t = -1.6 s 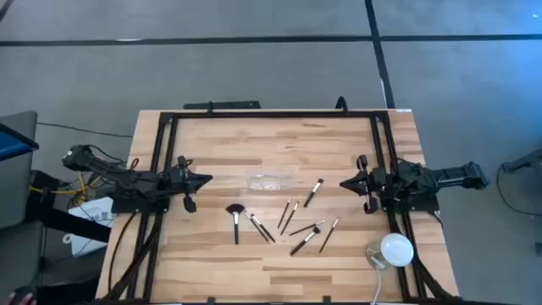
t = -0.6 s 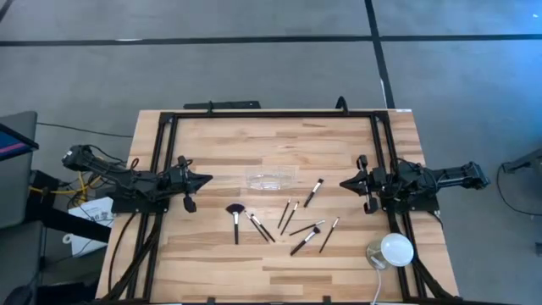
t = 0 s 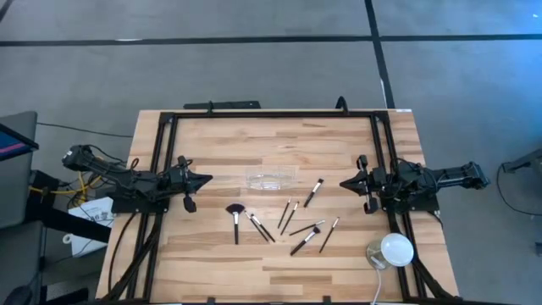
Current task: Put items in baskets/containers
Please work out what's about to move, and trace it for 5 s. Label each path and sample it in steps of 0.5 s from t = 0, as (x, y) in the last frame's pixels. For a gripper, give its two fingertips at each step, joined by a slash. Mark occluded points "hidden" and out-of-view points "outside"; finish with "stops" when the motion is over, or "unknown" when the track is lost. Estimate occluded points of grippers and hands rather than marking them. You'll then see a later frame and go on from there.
robot's left gripper: (213, 177)/(213, 177) (213, 177)/(213, 177) (213, 177)/(213, 177) (213, 177)/(213, 177) (213, 177)/(213, 177) (213, 177)/(213, 177) (212, 178)/(212, 178) (209, 161)/(211, 165) (230, 186)/(230, 193) (228, 211)/(229, 216) (230, 215)/(230, 220)
robot's right gripper: (340, 185)/(340, 185) (340, 185)/(340, 185) (340, 185)/(340, 185) (340, 185)/(340, 185) (340, 185)/(340, 185) (340, 185)/(340, 185) (340, 185)/(340, 185) (340, 185)/(340, 185) (340, 185)/(339, 185) (343, 181)/(343, 181) (354, 172)/(354, 172)

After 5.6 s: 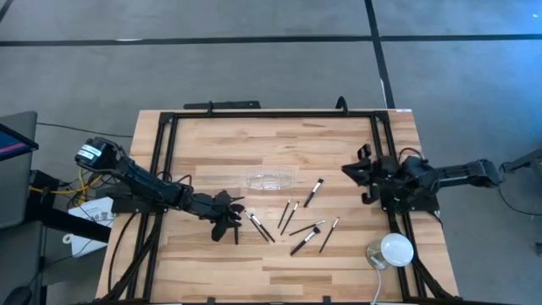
robot's left gripper: (242, 220)/(242, 226) (234, 219)/(235, 224) (236, 216)/(239, 220) (237, 218)/(240, 223) (226, 218)/(228, 222) (229, 210)/(232, 214) (233, 200)/(235, 204) (235, 211)/(237, 215) (237, 212)/(239, 216) (232, 213)/(233, 216) (230, 213)/(230, 215)
robot's right gripper: (340, 169)/(340, 167) (320, 171)/(320, 162) (312, 169)/(313, 157) stops

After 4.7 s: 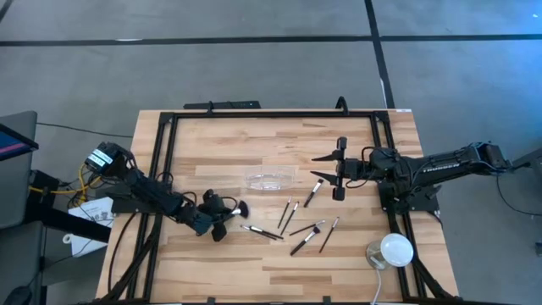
black fan makeup brush: (232, 213) (232, 211) (234, 201) (240, 190) (243, 185) (243, 183) (244, 179) (246, 175) (248, 170) (248, 170) (257, 169)
robot's left gripper: (229, 212)/(231, 216) (230, 213)/(231, 215) (236, 204)/(236, 206) (241, 186)/(242, 188) (243, 184)/(244, 186) (243, 182)/(244, 184) (248, 176)/(249, 178) (251, 173)/(252, 175) (249, 169)/(250, 171) (249, 168)/(250, 173) (247, 164)/(250, 173)
robot's right gripper: (310, 171)/(311, 160) (306, 169)/(307, 159) (264, 185)/(265, 177) (261, 185)/(262, 176) (258, 184)/(260, 176) (252, 180)/(254, 170) (251, 179)/(254, 170) (251, 173)/(254, 166) (250, 172)/(250, 170) (250, 170)/(250, 169) (261, 170)/(261, 169)

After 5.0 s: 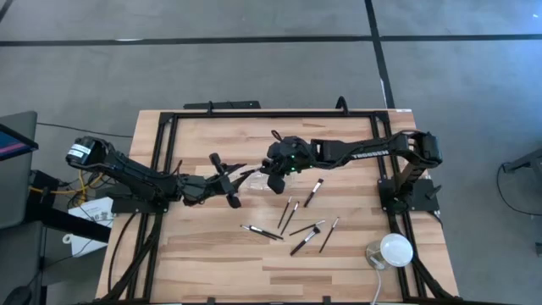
black fan makeup brush: (257, 169) (269, 168) (289, 163) (292, 162) (290, 166) (291, 168) (288, 168) (288, 156) (289, 152) hidden hidden
clear plastic organizer: (271, 177) (271, 177) (271, 177) (272, 181) (272, 183) (273, 183) (273, 182) (270, 171) (270, 165) stops
robot's left gripper: (247, 164)/(250, 173) (247, 162)/(251, 170) (248, 158)/(252, 166) (248, 158)/(252, 166) (250, 164)/(253, 172) (250, 164)/(253, 172) (251, 167)/(254, 175) (251, 167)/(253, 175) (254, 179)/(255, 188) (248, 226)/(245, 233) (247, 229)/(245, 236)
robot's right gripper: (261, 170)/(261, 169) (272, 168)/(273, 167) (294, 163)/(295, 161) (293, 164)/(294, 162) (292, 166)/(293, 164) (296, 177)/(297, 175) (296, 177)/(296, 175) (292, 163)/(293, 161) (288, 158)/(290, 153) (278, 170)/(281, 162) (272, 195)/(274, 187)

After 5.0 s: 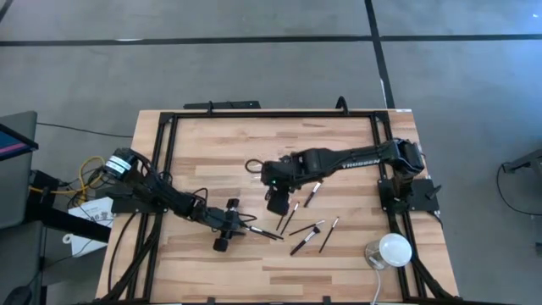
thin black makeup brush: (258, 232) (257, 234) (252, 230) (229, 247) (221, 250) (213, 252) (232, 244) (242, 243) (246, 241) (246, 240) (245, 236)
robot's left gripper: (247, 229)/(245, 236) (243, 231)/(243, 231) (242, 227)/(242, 227) (242, 227)/(242, 228) (221, 244)/(217, 249) (213, 241)/(209, 246) (224, 236)/(223, 237) (234, 234)/(233, 239) (233, 236)/(233, 237) (234, 236)/(234, 237) (236, 233)/(236, 233)
robot's right gripper: (272, 195)/(274, 187) (255, 220)/(255, 212) (249, 229)/(250, 223) (246, 228)/(247, 222) (249, 232)/(250, 226) (248, 231)/(249, 225) (241, 232)/(241, 226) (241, 234)/(242, 228) (244, 246)/(243, 239) (241, 240)/(241, 234) (241, 242)/(241, 235)

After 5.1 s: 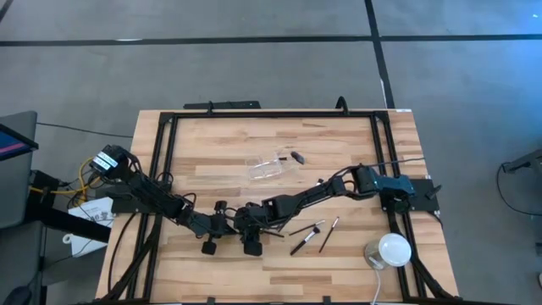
thin black makeup brush: (245, 236) (245, 234) (248, 222) (254, 195) (260, 169) (264, 160) stops
robot's left gripper: (236, 232)/(236, 233) (237, 232)/(237, 232) (240, 225)/(240, 228) (226, 224)/(225, 227) (227, 212)/(226, 215) (228, 209)/(228, 212) (228, 209)/(228, 212) (228, 209)/(228, 212) (228, 212)/(227, 215) (246, 219)/(245, 226) (259, 221)/(258, 226)
robot's right gripper: (241, 241)/(241, 235) (241, 237)/(241, 234) (240, 230)/(240, 230) (248, 203)/(248, 202) (257, 175)/(257, 175) (259, 154)/(260, 154) (265, 151)/(266, 150) (266, 151)/(268, 149) (257, 170)/(258, 167) (270, 198)/(271, 194) (271, 208)/(271, 204)

